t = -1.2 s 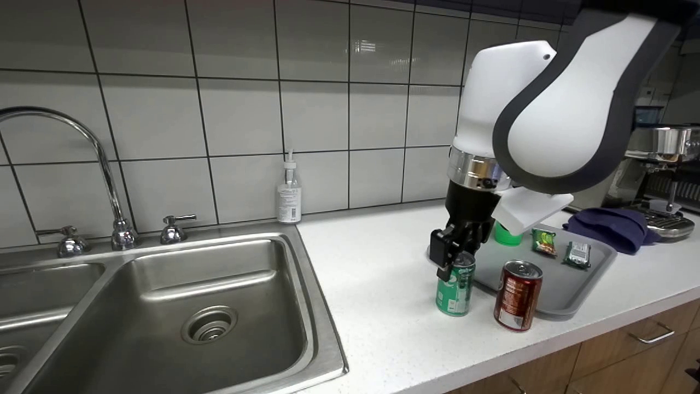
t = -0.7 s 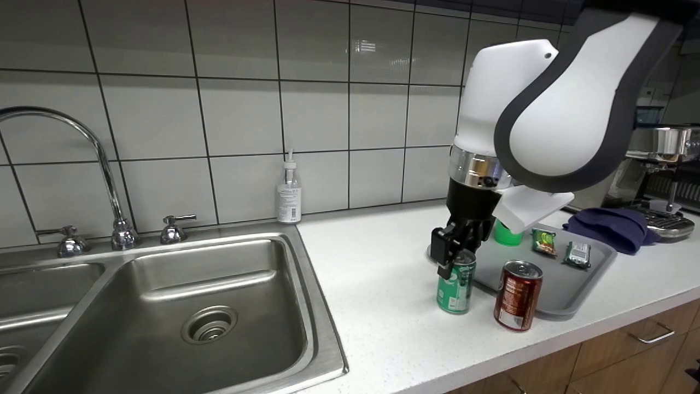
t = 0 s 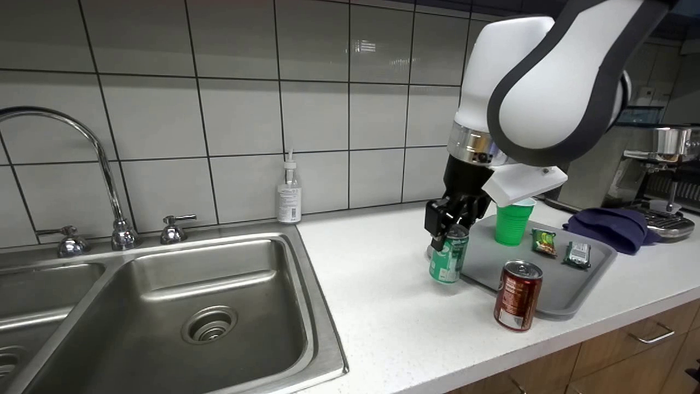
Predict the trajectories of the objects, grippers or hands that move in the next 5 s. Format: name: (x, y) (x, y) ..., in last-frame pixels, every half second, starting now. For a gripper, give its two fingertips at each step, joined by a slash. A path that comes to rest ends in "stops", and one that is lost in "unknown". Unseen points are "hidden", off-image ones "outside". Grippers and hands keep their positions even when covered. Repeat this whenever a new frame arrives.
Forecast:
green soda can: (448, 255) (461, 242) (473, 229) (487, 227) (501, 239) (507, 247) stops
gripper: (457, 237)/(437, 248) (465, 219)/(444, 227) (482, 211)/(459, 217) (499, 213)/(475, 219) (515, 225)/(490, 230) (519, 235)/(495, 241) (522, 229)/(489, 237) (521, 224)/(486, 232) (517, 215)/(482, 223) (513, 203)/(478, 211) (507, 195)/(471, 201)

